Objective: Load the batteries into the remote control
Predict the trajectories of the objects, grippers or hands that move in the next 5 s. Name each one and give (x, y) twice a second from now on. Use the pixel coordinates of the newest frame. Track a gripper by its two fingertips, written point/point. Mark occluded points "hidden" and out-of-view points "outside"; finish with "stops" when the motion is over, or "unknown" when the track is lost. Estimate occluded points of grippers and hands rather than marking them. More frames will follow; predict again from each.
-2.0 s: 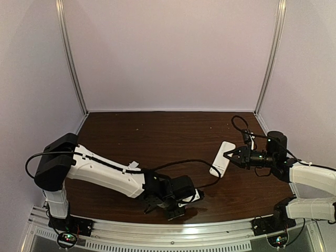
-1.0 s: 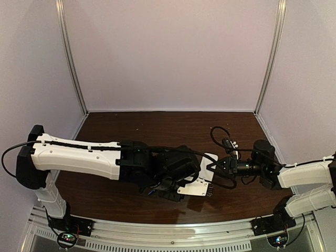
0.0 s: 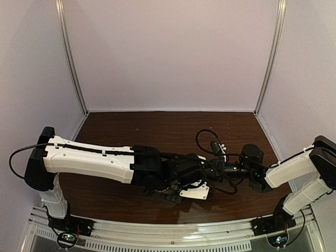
white remote control: (197, 174) (196, 174) (196, 173) (196, 173) (195, 165) (199, 153) (202, 149) (204, 149) stops
purple battery: hidden hidden hidden hidden (188, 178) (189, 164) (192, 160) (193, 159) stops
robot's left gripper: (185, 186)/(184, 187) (185, 186)/(183, 191) (185, 184)/(182, 192) (185, 172)/(182, 189) (156, 139)/(164, 152) (175, 148)/(182, 155) (186, 148)/(190, 151) (186, 151)/(190, 154) (186, 153)/(189, 155) (187, 156)/(189, 157) (190, 156)/(190, 156)
robot's right gripper: (194, 169)/(195, 171) (194, 170)/(194, 171) (193, 169)/(194, 170) (193, 168)/(194, 169) (197, 159)/(198, 160) (202, 148)/(203, 149) (206, 144)/(206, 146) stops

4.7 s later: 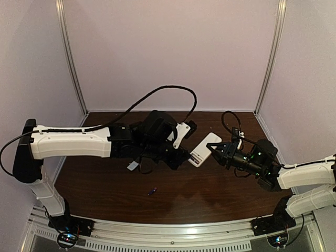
robot's left gripper: (188, 156)/(190, 157) (191, 157)/(191, 157) (189, 166)/(189, 166) (176, 167)/(182, 174) (175, 147)/(188, 157) (184, 154)/(195, 160) (188, 155)/(196, 159) (189, 156)/(195, 160) (189, 158)/(195, 161) (187, 155)/(196, 161) (183, 152)/(188, 153)

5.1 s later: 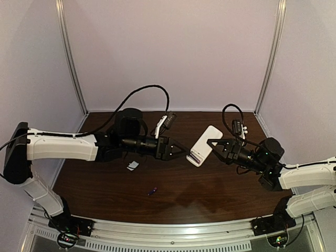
white remote control: (204, 146) (205, 145) (206, 145) (205, 146) (204, 147) (205, 146) (205, 146) (202, 151) (199, 154) stops
purple battery: (194, 159) (195, 158) (195, 158) (195, 159) (194, 160) (195, 159) (195, 160) (193, 163) (191, 166) stops
robot's left gripper: (185, 151)/(189, 152) (188, 151)/(191, 151) (191, 154)/(192, 154) (190, 156)/(191, 156) (190, 157)/(191, 157) (190, 156)/(192, 156) (186, 154)/(193, 157) (169, 138)/(178, 159) (181, 160)/(182, 181) (185, 161)/(184, 177) (188, 162)/(187, 173)
robot's right gripper: (208, 141)/(207, 143) (208, 140)/(208, 142) (209, 140)/(208, 141) (208, 141)/(207, 142) (206, 142)/(206, 143) (207, 141)/(206, 142) (207, 142)/(207, 143) (204, 146)/(204, 147) (201, 150)/(201, 152) stops

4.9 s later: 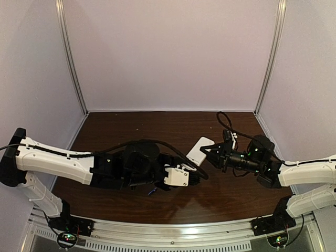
white remote control: (198, 155) (199, 155) (199, 154) (199, 155) (199, 157) (204, 156) (206, 159) (207, 161) (209, 159) (211, 158) (212, 158)
purple battery: (190, 166) (191, 165) (190, 164) (190, 164) (191, 167) (195, 168) (199, 172) (200, 175) (203, 173) (204, 172) (205, 172)
purple battery: (152, 192) (152, 192) (152, 192) (152, 192) (152, 192) (152, 192) (152, 192) (152, 192) (152, 192) (153, 193) (158, 196)
robot's left gripper: (187, 161)/(187, 174) (188, 161)/(188, 173) (188, 159)/(188, 171) (188, 160)/(187, 168) (188, 166)/(187, 171) (178, 145)/(181, 165) (150, 162)/(156, 172) (144, 184)/(149, 191) (141, 186)/(145, 190) (143, 189)/(146, 194) (150, 191)/(154, 196)
robot's right gripper: (200, 149)/(200, 152) (201, 149)/(201, 152) (201, 150)/(201, 152) (201, 151)/(201, 153) (201, 153)/(201, 156) (205, 151)/(205, 153) (208, 156)/(208, 157) (208, 158)/(209, 159) (211, 155)/(211, 156) (213, 153)/(213, 154) (213, 154)/(214, 155)

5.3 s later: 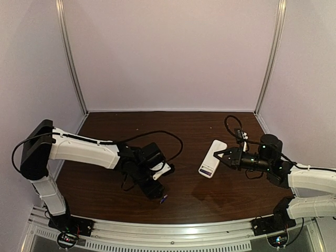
white remote control: (213, 159) (215, 157) (218, 156) (218, 157) (219, 157) (219, 158) (220, 158) (220, 160) (218, 164) (213, 169) (203, 172)
purple battery: (206, 172) (208, 170) (210, 169) (211, 170) (211, 170) (212, 170) (212, 171) (213, 172) (212, 177) (207, 182) (199, 186)
robot's left gripper: (154, 187)/(161, 197) (166, 189)/(174, 200) (159, 188)/(167, 196) (144, 177)/(155, 188) (154, 182)/(152, 198) (166, 197)/(160, 208) (163, 199)/(158, 207) (163, 198)/(160, 202) (164, 199)/(164, 201) (182, 169)/(182, 172) (195, 173)/(195, 176)
robot's right gripper: (214, 154)/(215, 155) (218, 152)/(218, 153) (219, 151)/(220, 152) (220, 152)/(221, 153) (221, 152)/(221, 153) (221, 153)/(222, 154) (222, 153)/(222, 154) (222, 154)/(222, 155) (220, 160)/(221, 161) (214, 164)/(215, 165) (204, 167)/(204, 168)

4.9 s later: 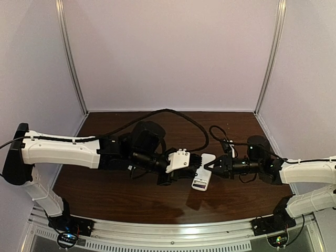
white remote control: (204, 172) (202, 171) (200, 170) (198, 169) (198, 169) (198, 168) (197, 165) (197, 161) (197, 161) (197, 161) (198, 158)
purple battery: (199, 186) (197, 185) (195, 184) (193, 183) (193, 183) (192, 182) (191, 178) (190, 175) (190, 175) stops
purple battery: hidden hidden hidden (195, 178) (194, 179) (193, 179) (192, 176) (191, 172) (191, 172) (192, 172) (191, 169)
robot's left gripper: (193, 174)/(193, 176) (198, 178)/(198, 181) (198, 180)/(198, 182) (197, 177)/(197, 179) (195, 175)/(195, 181) (191, 156)/(193, 183) (178, 157)/(189, 174) (185, 169)/(196, 177) (188, 170)/(197, 175) (189, 169)/(198, 173) (190, 167)/(197, 170)
robot's right gripper: (204, 167)/(205, 168) (200, 165)/(201, 167) (199, 164)/(199, 166) (199, 164)/(199, 165) (199, 163)/(200, 165) (198, 163)/(199, 165) (198, 159)/(199, 160) (198, 156)/(199, 157) (198, 155)/(199, 157) stops

